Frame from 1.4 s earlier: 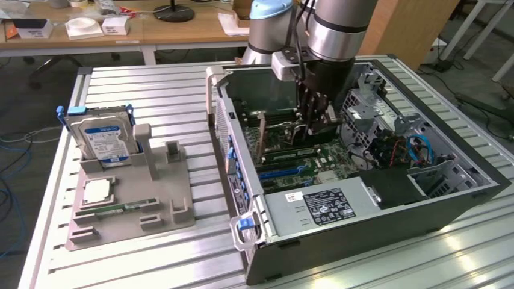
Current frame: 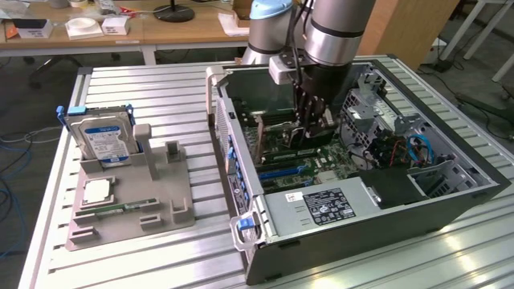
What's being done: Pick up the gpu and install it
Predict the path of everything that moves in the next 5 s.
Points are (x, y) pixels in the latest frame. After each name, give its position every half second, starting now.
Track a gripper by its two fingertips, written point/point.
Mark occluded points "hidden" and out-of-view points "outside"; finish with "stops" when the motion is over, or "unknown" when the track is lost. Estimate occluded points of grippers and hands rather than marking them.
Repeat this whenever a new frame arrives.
graphics card: (296, 138) (295, 139) (294, 141) (293, 142) (292, 144) (290, 146) (289, 148) (288, 150) (287, 151) stops
gripper: (309, 137)/(308, 132) (308, 139)/(306, 134) (306, 140)/(305, 136) (305, 142)/(303, 137) (304, 144)/(302, 139) (302, 146)/(301, 141) (301, 148)/(299, 143) (299, 150)/(297, 145) (298, 151)/(297, 147) stops

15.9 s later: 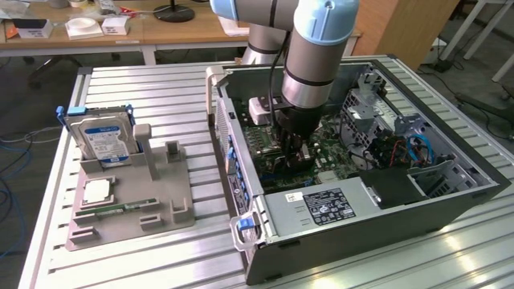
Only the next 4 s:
gripper: (289, 166)/(288, 161) (289, 168)/(287, 158) (290, 166)/(287, 156) (291, 163)/(287, 153) (291, 161)/(288, 150) (292, 158)/(288, 147) (292, 156)/(288, 146) stops

